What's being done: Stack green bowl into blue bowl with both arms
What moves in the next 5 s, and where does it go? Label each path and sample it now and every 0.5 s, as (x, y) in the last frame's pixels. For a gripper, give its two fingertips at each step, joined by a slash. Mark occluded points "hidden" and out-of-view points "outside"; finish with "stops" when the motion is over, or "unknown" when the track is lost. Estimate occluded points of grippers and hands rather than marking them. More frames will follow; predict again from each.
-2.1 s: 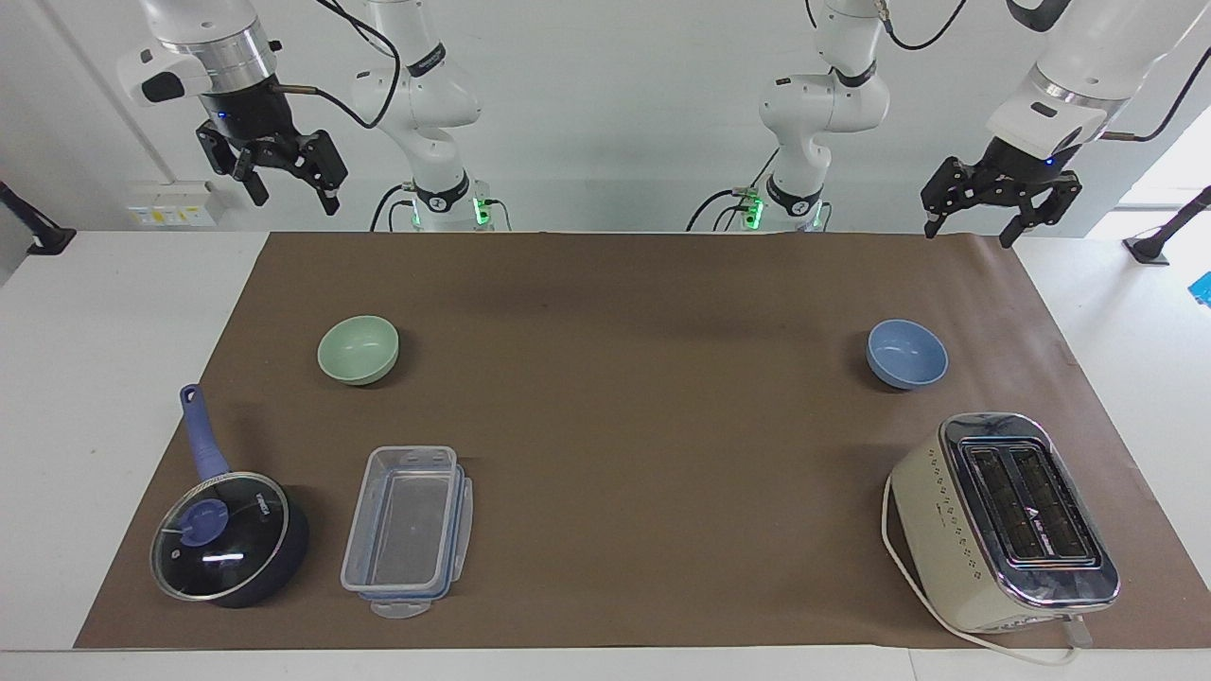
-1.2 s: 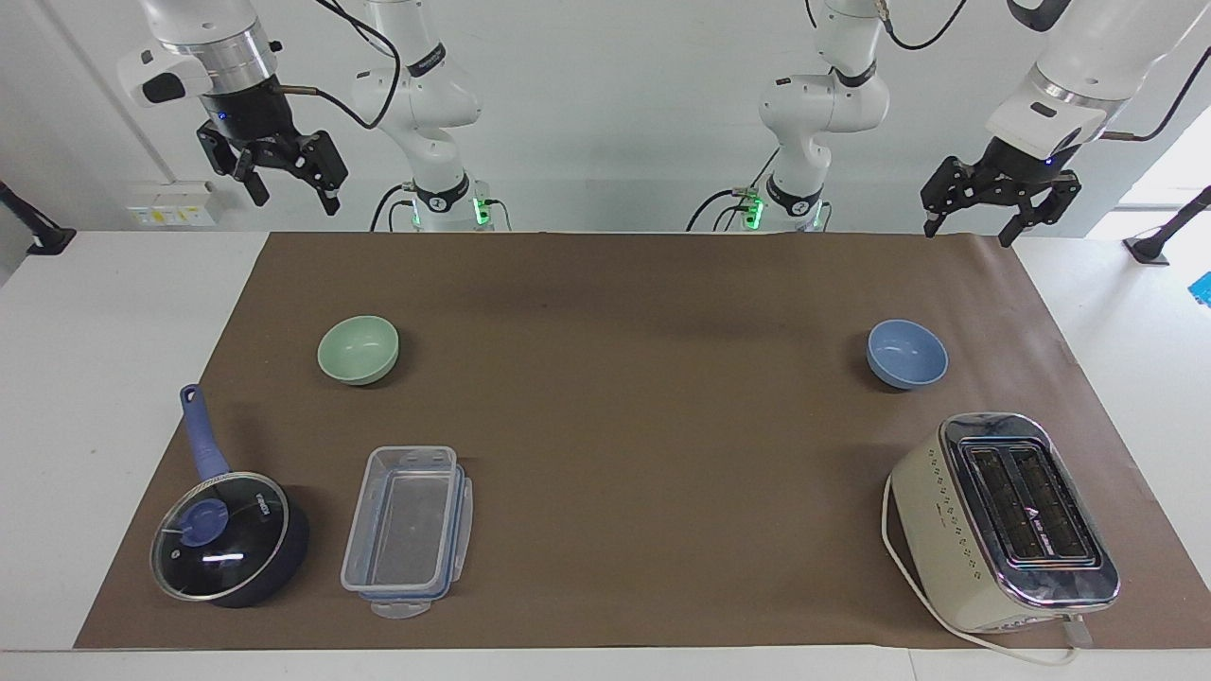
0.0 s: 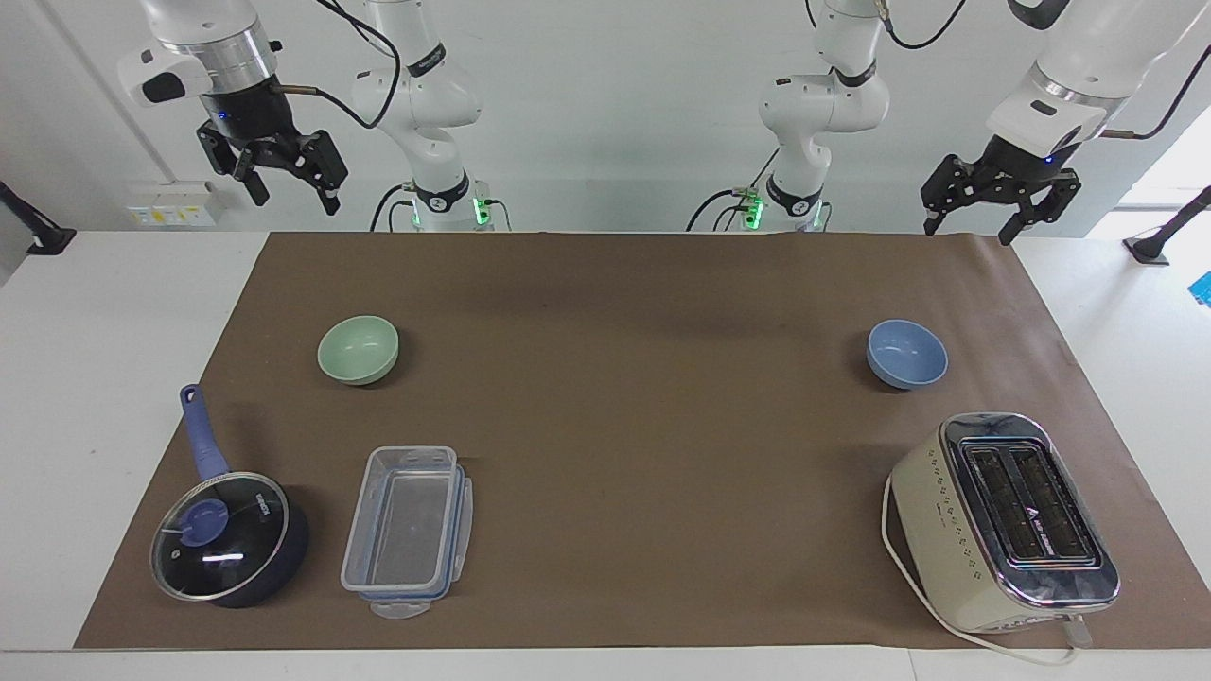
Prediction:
robot's left gripper: (934, 231)/(1004, 239) (934, 231)/(1004, 239) (934, 231)/(1004, 238) (935, 231)/(1005, 238) (944, 231)/(1014, 238) (984, 241)/(1054, 252) (978, 290)/(1038, 301) (957, 322)/(1012, 331) (934, 336)/(985, 345) (925, 361)/(971, 368) (929, 364)/(952, 368)

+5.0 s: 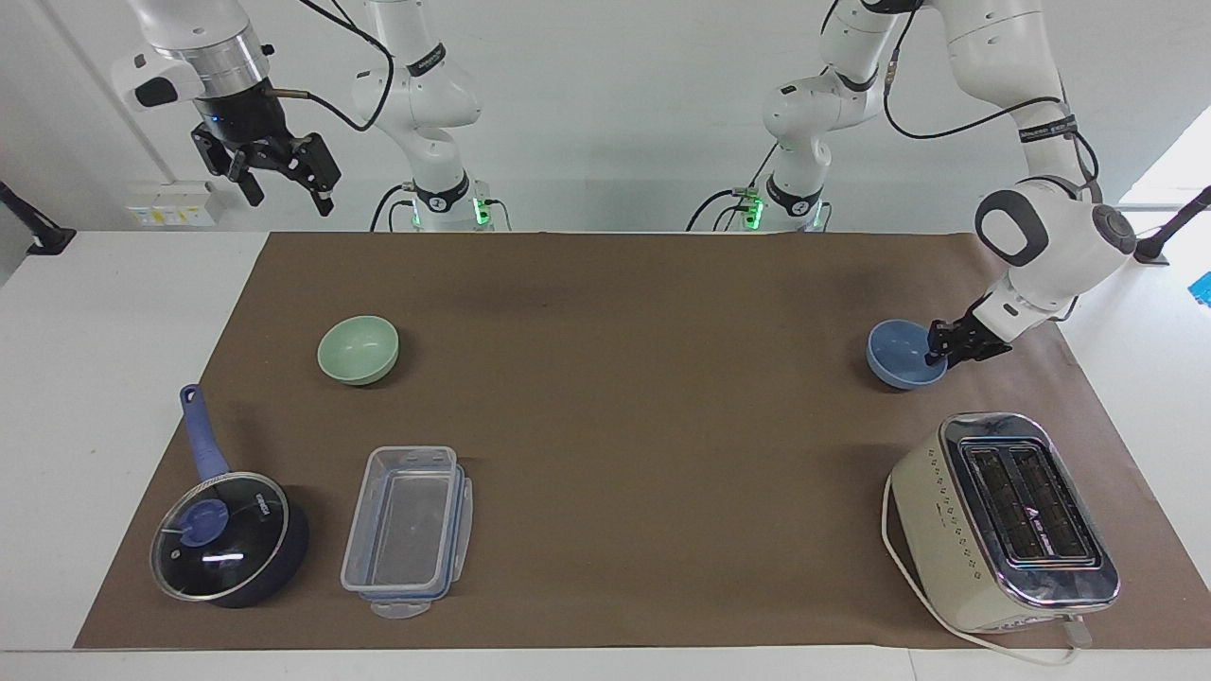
blue bowl: (906, 354) (914, 340) (837, 326) (731, 326) (669, 338) (655, 346) stops
robot's left gripper: (931, 363)/(950, 367) (949, 350)/(951, 350) (884, 337)/(886, 338) (764, 332)/(766, 332) (690, 345)/(692, 345) (687, 353)/(689, 353) (685, 352)/(691, 352) (685, 346)/(730, 350) (810, 292)/(868, 303) (907, 261)/(974, 271) (931, 262)/(1003, 270)
robot's right gripper: (260, 201)/(325, 211) (257, 201)/(322, 211) (255, 200)/(320, 210) (251, 200)/(316, 209) (262, 249)/(324, 257) (272, 312)/(330, 317) (279, 348)/(334, 350) (297, 367)/(348, 368) (318, 369)/(343, 370) (319, 370)/(322, 370) (322, 339)/(325, 338)

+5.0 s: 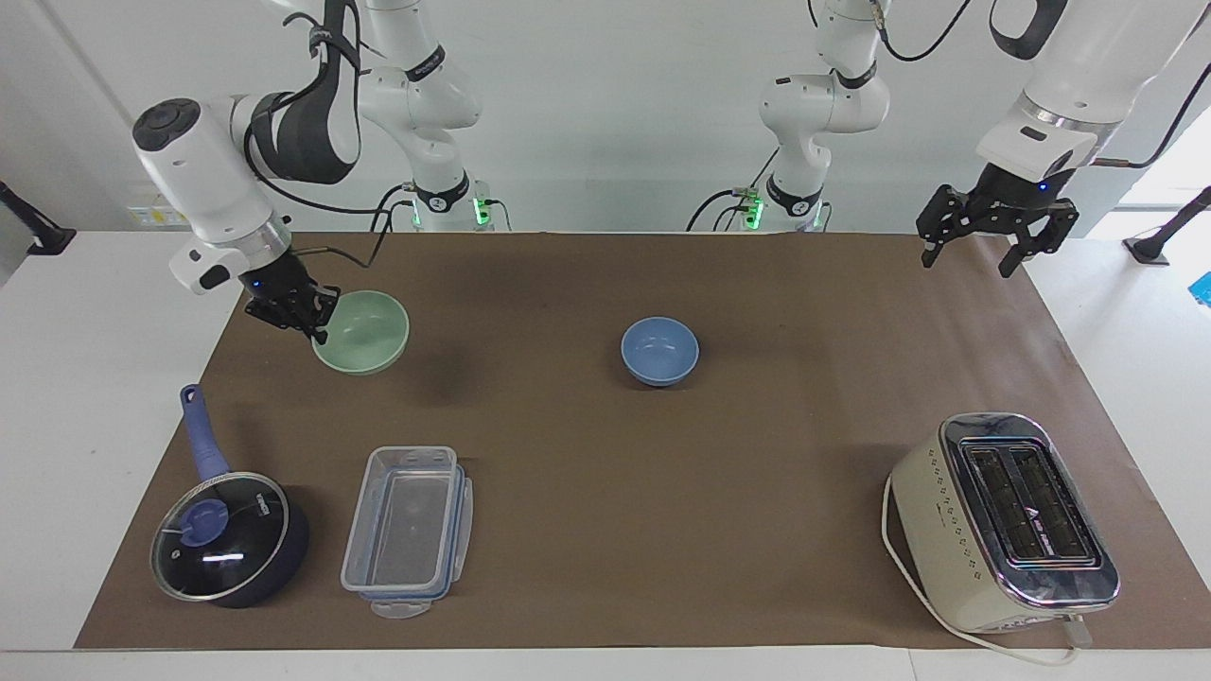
green bowl: (360, 331) (471, 316) (578, 319) (646, 324) (665, 331) (668, 344) stops
robot's right gripper: (320, 339)/(324, 339) (423, 327)/(426, 327) (535, 325)/(538, 325) (614, 337)/(617, 336) (627, 343)/(630, 342) (631, 356)/(633, 355) (627, 355)/(630, 355) (620, 355)/(634, 352) (597, 355)/(648, 346) (501, 344)/(560, 341) (380, 295)/(442, 300)

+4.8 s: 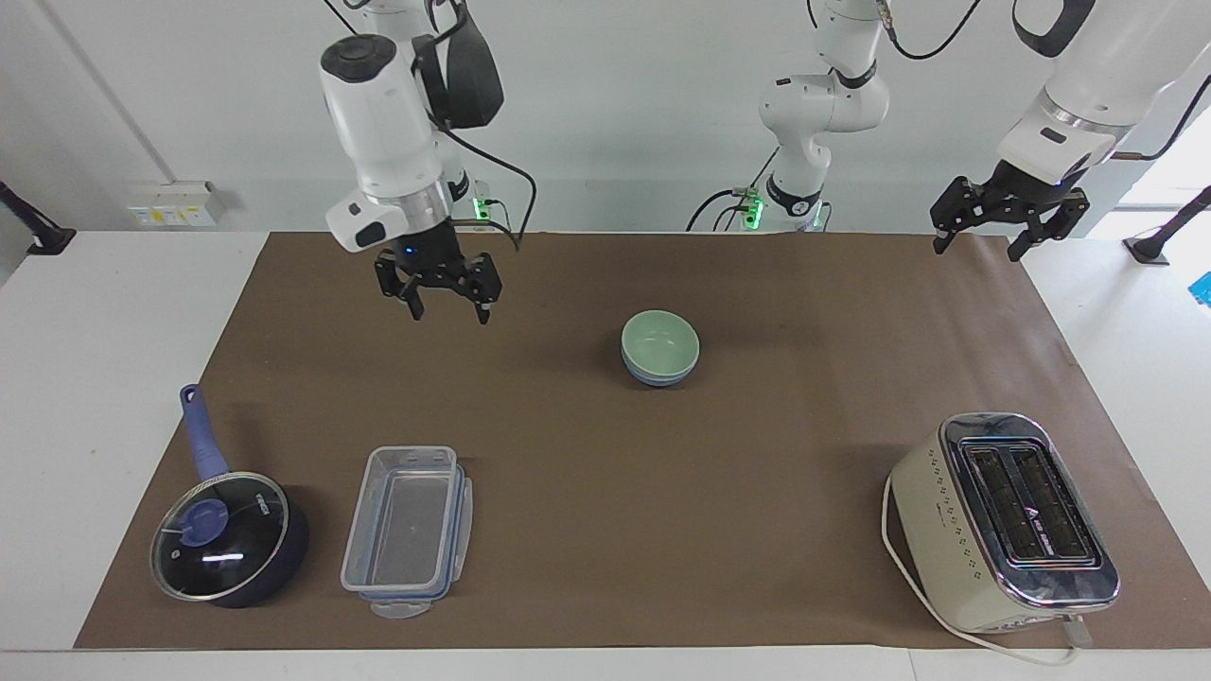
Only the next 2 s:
robot's right gripper: (421, 316)/(482, 319) (320, 252)/(383, 260) (273, 204)/(337, 213) (261, 198)/(327, 207) (260, 193)/(327, 201)

